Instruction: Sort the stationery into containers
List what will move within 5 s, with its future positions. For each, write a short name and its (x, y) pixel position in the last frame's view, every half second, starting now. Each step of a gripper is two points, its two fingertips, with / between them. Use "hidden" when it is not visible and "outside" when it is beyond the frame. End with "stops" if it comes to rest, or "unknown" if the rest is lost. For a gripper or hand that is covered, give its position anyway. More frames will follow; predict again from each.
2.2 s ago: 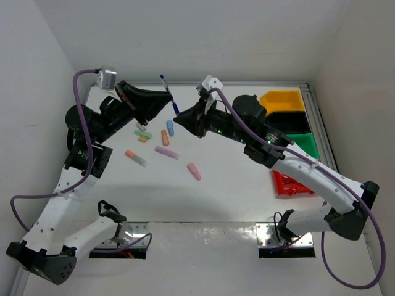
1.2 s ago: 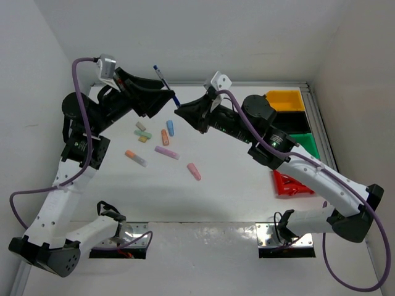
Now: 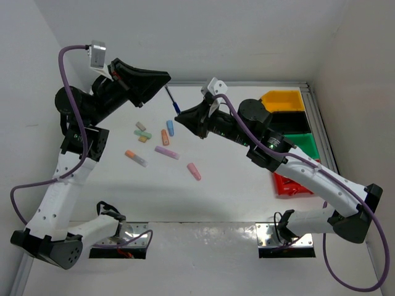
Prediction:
blue ballpoint pen: (170, 96) (172, 99) (174, 108) (174, 112) (174, 116) (175, 119) (175, 121) (176, 123) (175, 123) (176, 116) (176, 110)
robot's left gripper: (168, 73)/(169, 74) (172, 77)/(173, 78) (176, 90)/(177, 91) (175, 95)/(176, 97) (176, 100)/(177, 101) (177, 103)/(178, 105) (177, 105)/(178, 106) (177, 107)/(179, 108) (177, 107)/(178, 108) (176, 96)/(177, 97) (178, 98)/(181, 101)
robot's right gripper: (176, 115)/(177, 114) (177, 119)/(178, 117) (178, 127)/(179, 125) (177, 130)/(178, 129) (178, 133)/(179, 131) (179, 136)/(180, 134) (180, 137)/(181, 135) (180, 138)/(181, 137) (179, 137)/(180, 136) (180, 130)/(181, 129) (182, 126)/(183, 124)

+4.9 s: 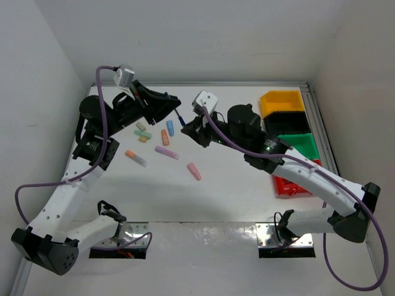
blue ballpoint pen: (176, 111) (175, 106) (183, 110) (188, 108) (185, 102) (180, 100) (178, 101) (183, 126) (185, 156) (187, 170) (188, 174)
robot's left gripper: (177, 97)/(180, 100) (173, 88)/(180, 96) (163, 72)/(173, 83) (167, 97)/(176, 101) (177, 101)/(182, 108) (182, 104)/(186, 108) (183, 105)/(184, 106) (187, 133)/(187, 133) (187, 165)/(187, 165) (189, 179)/(189, 178) (191, 181)/(191, 180)
robot's right gripper: (182, 128)/(183, 127) (183, 122)/(184, 120) (188, 126)/(189, 125) (201, 128)/(202, 127) (187, 125)/(188, 124) (181, 120)/(182, 119) (181, 123)/(188, 117) (213, 116)/(215, 112) (203, 157)/(201, 150) (198, 170)/(194, 164) (193, 170)/(189, 165)

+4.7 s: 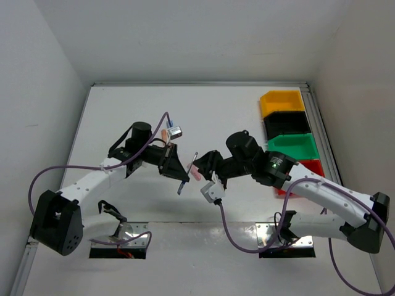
blue ballpoint pen: (188, 173) (189, 174) (202, 179) (262, 168) (287, 170) (293, 171) (296, 171) (296, 174) (297, 177) stops
robot's left gripper: (190, 180)/(190, 179) (191, 181)/(191, 180) (183, 147)/(185, 145) (167, 128)/(169, 127) (163, 131)/(166, 128) (158, 128)/(162, 125) (157, 126)/(162, 122) (151, 118)/(159, 116) (144, 114)/(155, 119) (135, 138)/(142, 149) (133, 147)/(133, 162)
robot's right gripper: (197, 170)/(193, 164) (190, 168)/(188, 166) (202, 172)/(201, 172) (265, 167)/(265, 166) (293, 174)/(293, 173) (297, 172)/(297, 172) (301, 175)/(301, 174) (304, 178)/(304, 174) (299, 167)/(302, 158) (259, 153)/(267, 142) (246, 155)/(256, 144)

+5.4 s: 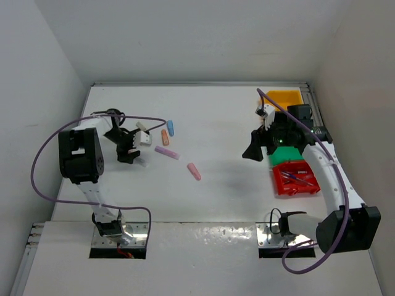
orange-capped grey highlighter: (136, 158) (136, 160) (163, 145) (178, 154) (184, 157) (196, 155) hidden (291, 141) hidden (296, 157) (296, 157)
robot's left gripper: (134, 149)/(133, 163) (137, 160)/(137, 164) (163, 147)/(164, 150) (180, 156)/(181, 158) (183, 160)/(185, 161) (179, 146)/(184, 158) (168, 128)/(180, 142) (165, 127)/(178, 142) (159, 129)/(172, 146) (156, 148)/(160, 164) (155, 146)/(157, 160)
robot's right gripper: (243, 155)/(253, 145) (238, 153)/(249, 143) (219, 166)/(222, 144) (201, 164)/(194, 146) (193, 162)/(187, 151) (199, 154)/(198, 152) (278, 147)/(278, 145) (294, 141)/(294, 139) (297, 146)/(297, 135) (258, 137)/(260, 126) (242, 143)/(245, 133)

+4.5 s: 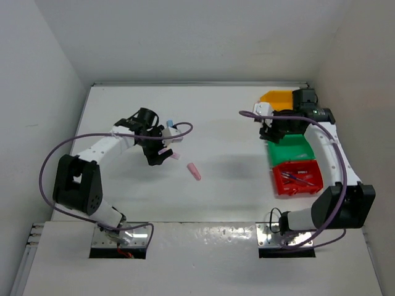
purple highlighter: (167, 152) (167, 152) (167, 152) (169, 154) (171, 156) (174, 160) (182, 163) (188, 162) (189, 163) hidden hidden
robot's left gripper: (156, 147)/(161, 163) (155, 146)/(157, 160) (159, 141)/(160, 155) (162, 150)/(162, 161) (165, 153)/(166, 164) (168, 163)/(168, 167) (180, 158)/(180, 162) (187, 164)/(188, 167) (189, 162)/(190, 165) (181, 141)/(185, 151) (176, 136)/(184, 147)
robot's right gripper: (261, 137)/(263, 125) (242, 142)/(245, 133) (242, 144)/(245, 135) (237, 152)/(238, 143) (234, 154)/(236, 144) (232, 156)/(233, 145) (212, 166)/(209, 153) (199, 167)/(194, 155) (196, 159)/(196, 157) (260, 136)/(260, 134) (293, 139)/(293, 137)

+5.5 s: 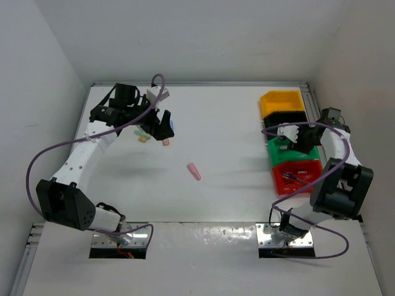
pink correction tape: (194, 171) (194, 171) (194, 171) (194, 171) (194, 171) (196, 169) (230, 129) hidden hidden hidden hidden
robot's left gripper: (160, 122)/(174, 134) (143, 123)/(157, 135) (146, 125)/(157, 136) (136, 107)/(153, 116) (123, 111)/(142, 116) (119, 112)/(139, 116) (124, 110)/(142, 114) (134, 102)/(151, 106) (148, 105)/(164, 110) (158, 111)/(174, 116) (160, 124)/(176, 127)
robot's right gripper: (294, 147)/(295, 136) (266, 149)/(272, 136) (234, 149)/(241, 138) (201, 159)/(210, 150) (188, 169)/(197, 160) (192, 173)/(197, 167) (221, 142)/(224, 140) (289, 92)/(293, 92) (293, 107)/(297, 108) (288, 119)/(298, 121) (277, 110)/(288, 112)

